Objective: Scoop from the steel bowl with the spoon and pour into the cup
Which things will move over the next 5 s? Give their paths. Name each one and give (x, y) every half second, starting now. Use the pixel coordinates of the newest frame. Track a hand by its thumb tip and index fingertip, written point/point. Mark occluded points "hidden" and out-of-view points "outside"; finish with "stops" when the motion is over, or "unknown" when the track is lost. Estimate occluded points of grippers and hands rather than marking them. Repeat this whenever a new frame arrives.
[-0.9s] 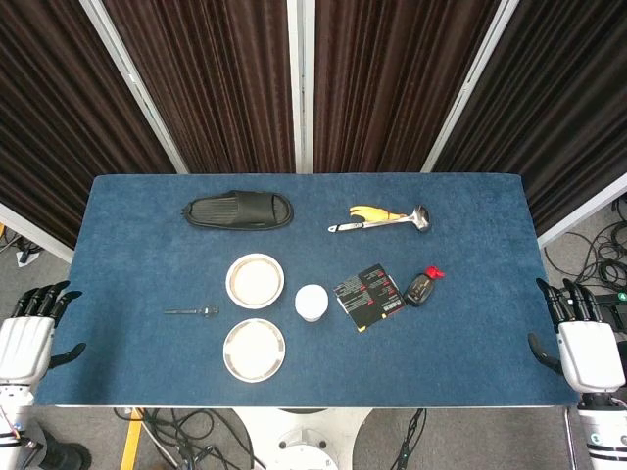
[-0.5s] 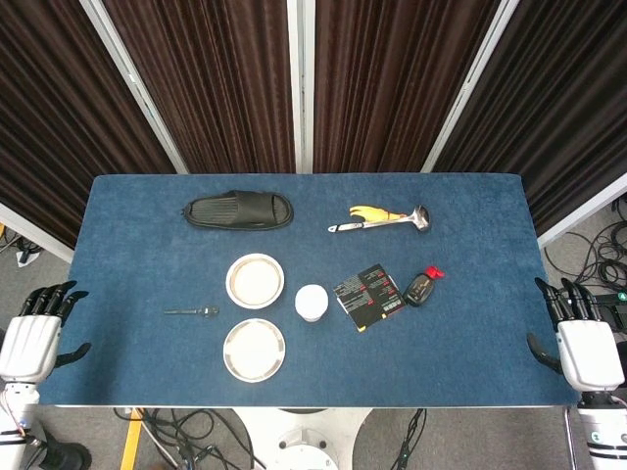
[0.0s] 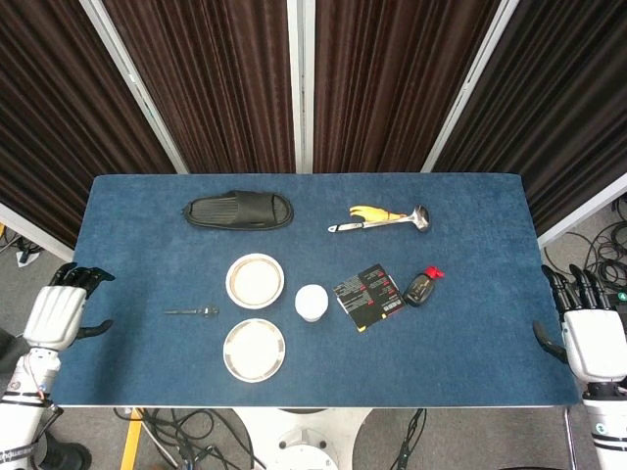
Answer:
clear plastic spoon: (194, 311) (194, 311) (194, 311) (194, 311) (194, 311) (194, 311) (193, 303) (206, 274) (227, 264) (238, 271) (240, 274)
left robot hand: (112, 321)/(115, 278) (151, 317)/(154, 288) (178, 319)/(180, 301) (180, 320)/(180, 306) (179, 318)/(180, 308) (179, 316)/(180, 308) (177, 305)/(179, 296) (190, 276)/(194, 265) (212, 263)/(217, 254) (227, 270)/(232, 261) (227, 274)/(231, 264)
right robot hand: (536, 322)/(544, 266) (537, 322)/(546, 266) (537, 323)/(545, 267) (538, 323)/(547, 268) (540, 324)/(550, 268) (541, 324)/(551, 269) (544, 322)/(553, 265) (550, 316)/(559, 259) (556, 320)/(567, 262) stops

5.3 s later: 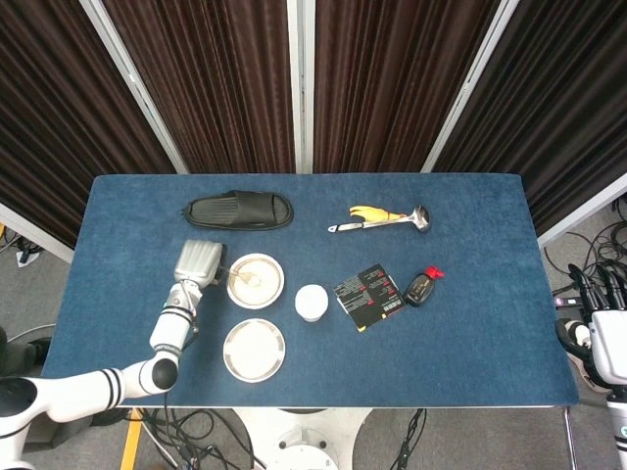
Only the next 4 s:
clear plastic spoon: (236, 274) (239, 271) (264, 274) (284, 282) (293, 286) (296, 289) (297, 289) (264, 304) (246, 339)
left robot hand: (221, 275)/(223, 264) (220, 273)/(223, 261) (245, 270)/(248, 261) (268, 277)/(271, 268) (284, 284)/(289, 274) (290, 288)/(296, 278) (287, 287)/(293, 276) (248, 300)/(252, 290) (235, 336)/(239, 325)
right robot hand: (558, 320)/(569, 264) (559, 319)/(570, 262) (561, 317)/(574, 261) (565, 319)/(577, 261) (567, 320)/(581, 263) (568, 321)/(583, 265) (569, 323)/(584, 267) (566, 321)/(580, 266) (563, 322)/(576, 268)

